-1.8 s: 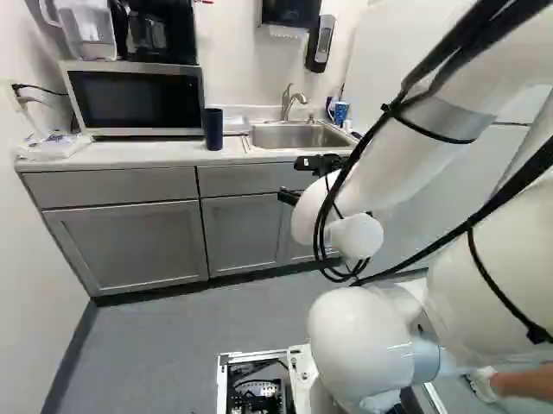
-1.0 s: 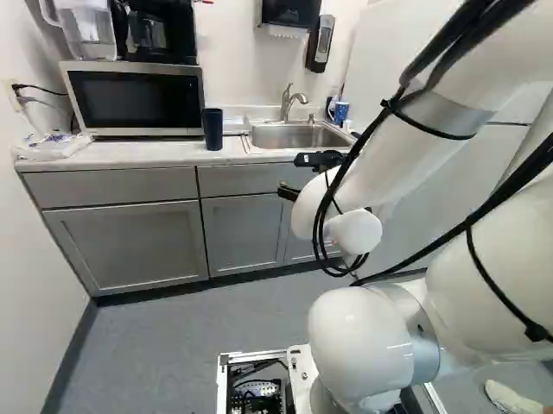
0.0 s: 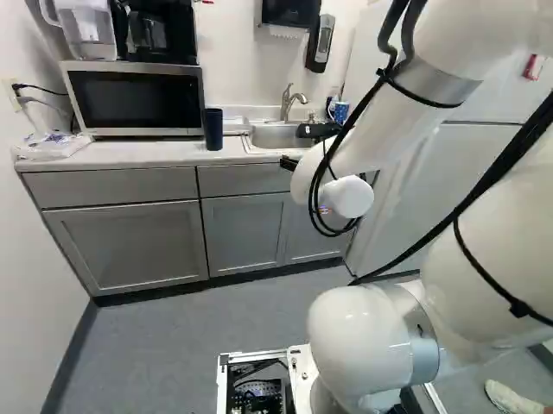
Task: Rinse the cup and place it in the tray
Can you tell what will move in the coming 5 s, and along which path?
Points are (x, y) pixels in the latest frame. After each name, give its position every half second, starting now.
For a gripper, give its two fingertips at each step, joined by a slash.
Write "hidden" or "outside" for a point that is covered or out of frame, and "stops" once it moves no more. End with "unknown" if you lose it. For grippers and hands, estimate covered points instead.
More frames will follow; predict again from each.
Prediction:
black robot gripper: (283, 160)/(328, 160) (283, 149)/(328, 150) (283, 139)/(328, 140) (282, 130)/(327, 131) (281, 123)/(327, 124) (280, 115)/(327, 116) (280, 109)/(327, 110) (280, 102)/(327, 103) (281, 95)/(327, 97) (281, 86)/(328, 88) (282, 79)/(328, 82)

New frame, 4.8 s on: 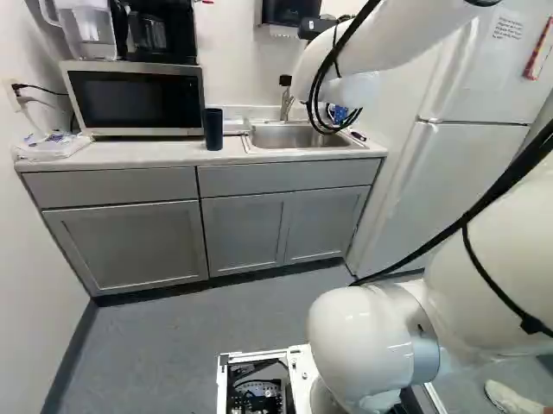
dark blue cup: (213, 129) (211, 130) (210, 130) (209, 130) (203, 133) (193, 136) (186, 139) stops
metal faucet handle: (288, 91) (287, 91) (287, 91) (286, 91) (284, 90) (280, 90) (280, 90) (291, 92) (298, 93) (305, 94) (312, 95)

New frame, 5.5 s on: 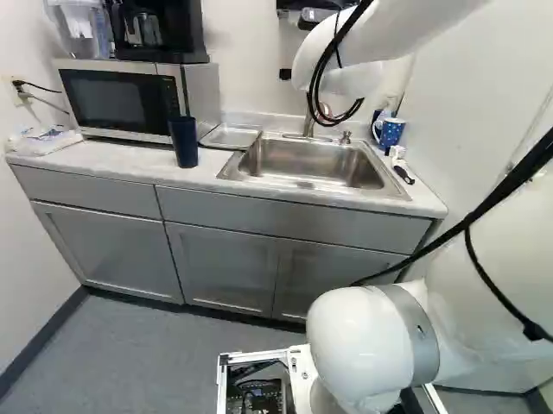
black robot gripper: (282, 74)/(328, 78) (282, 74)/(329, 78) (283, 78)/(328, 81) (283, 83)/(325, 87) (282, 89)/(323, 93) (281, 92)/(321, 95) (281, 89)/(320, 92) (281, 85)/(320, 89) (285, 86)/(325, 89) (292, 89)/(334, 92) (301, 97)/(345, 100)

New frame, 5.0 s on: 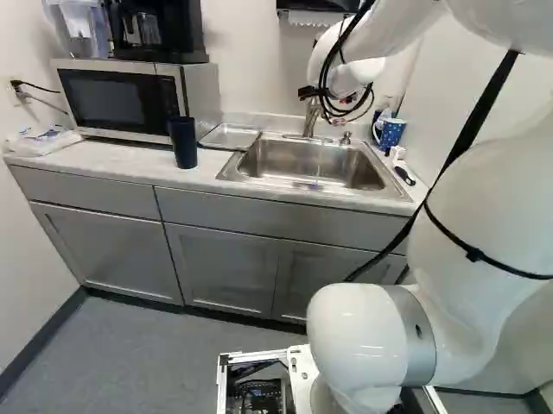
black robot gripper: (301, 97)/(345, 100) (307, 115)/(352, 118) (309, 135)/(353, 139) (306, 137)/(350, 141) (294, 137)/(339, 141) (280, 138)/(324, 141) (266, 139)/(309, 140) (250, 139)/(294, 140) (235, 140)/(279, 140) (219, 141)/(264, 139) (203, 143)/(248, 140)

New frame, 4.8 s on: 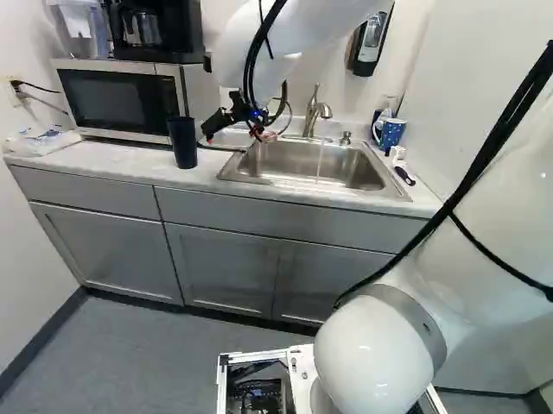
black robot gripper: (210, 141)/(255, 139) (193, 146)/(239, 141) (181, 146)/(226, 141) (173, 144)/(220, 140) (166, 142)/(213, 138) (158, 141)/(207, 137) (157, 144)/(207, 141) (161, 152)/(211, 148) (161, 154)/(209, 149) (165, 151)/(204, 147) (169, 149)/(199, 145)

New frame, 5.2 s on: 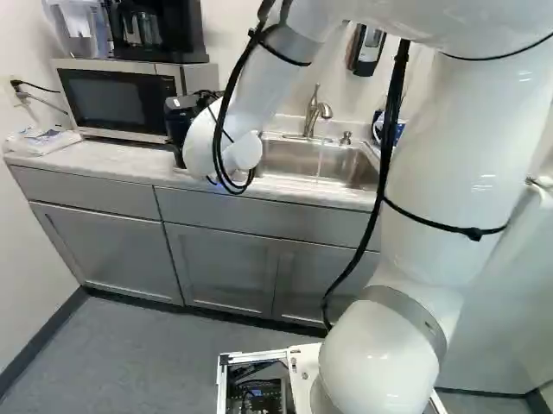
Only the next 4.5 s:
dark blue cup: (183, 142) (198, 133) (213, 124) (229, 117) (245, 112) (260, 114) (274, 120) (287, 129) (298, 137) (309, 144)
black robot gripper: (170, 148)/(197, 144) (185, 137)/(212, 134) (200, 126)/(228, 124) (215, 118)/(243, 117) (231, 113)/(259, 112) (246, 114)/(273, 115) (260, 120)/(287, 121) (272, 127)/(300, 128) (284, 135)/(311, 136) (296, 143)/(322, 145)

